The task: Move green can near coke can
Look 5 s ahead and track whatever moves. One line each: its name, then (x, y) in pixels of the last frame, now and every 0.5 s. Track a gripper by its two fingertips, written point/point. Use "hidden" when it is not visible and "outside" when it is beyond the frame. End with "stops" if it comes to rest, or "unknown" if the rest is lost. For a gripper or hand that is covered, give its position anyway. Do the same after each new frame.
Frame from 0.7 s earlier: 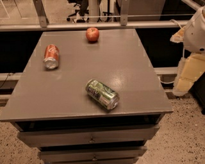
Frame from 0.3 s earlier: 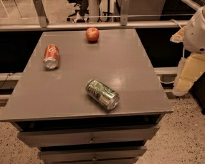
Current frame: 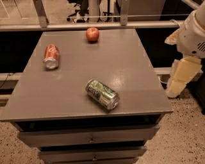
green soda can: (102, 94) (102, 94) (102, 94) (102, 94) (102, 94) (102, 94) (102, 94) (103, 93) (104, 89) (106, 80) (108, 54)
robot gripper: (171, 95)/(166, 42) (141, 98)/(144, 44) (118, 99)/(126, 47) (103, 100)/(115, 49) (97, 100)/(112, 52) (90, 100)/(109, 54) (86, 100)/(106, 59) (90, 96)/(103, 75) (91, 92)/(101, 77) (92, 81)/(103, 67) (95, 53)/(105, 39)

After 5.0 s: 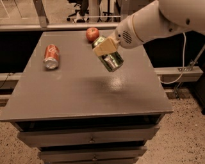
green soda can: (108, 54) (107, 46) (106, 41) (101, 38) (90, 32) (79, 31) (70, 36) (68, 41) (67, 46) (65, 50) (64, 52)
robot gripper: (95, 53)/(105, 39) (95, 44)/(104, 30) (94, 40)/(102, 25) (90, 36)/(97, 22) (80, 30)/(88, 17) (70, 29)/(78, 16) (61, 35)/(70, 21) (59, 42)/(68, 27) (58, 47)/(67, 33) (57, 51)/(66, 37) (55, 52)/(65, 39)

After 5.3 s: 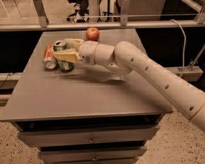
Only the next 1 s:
robot gripper: (54, 55)/(65, 40) (61, 69)/(82, 41) (73, 71)/(95, 43)

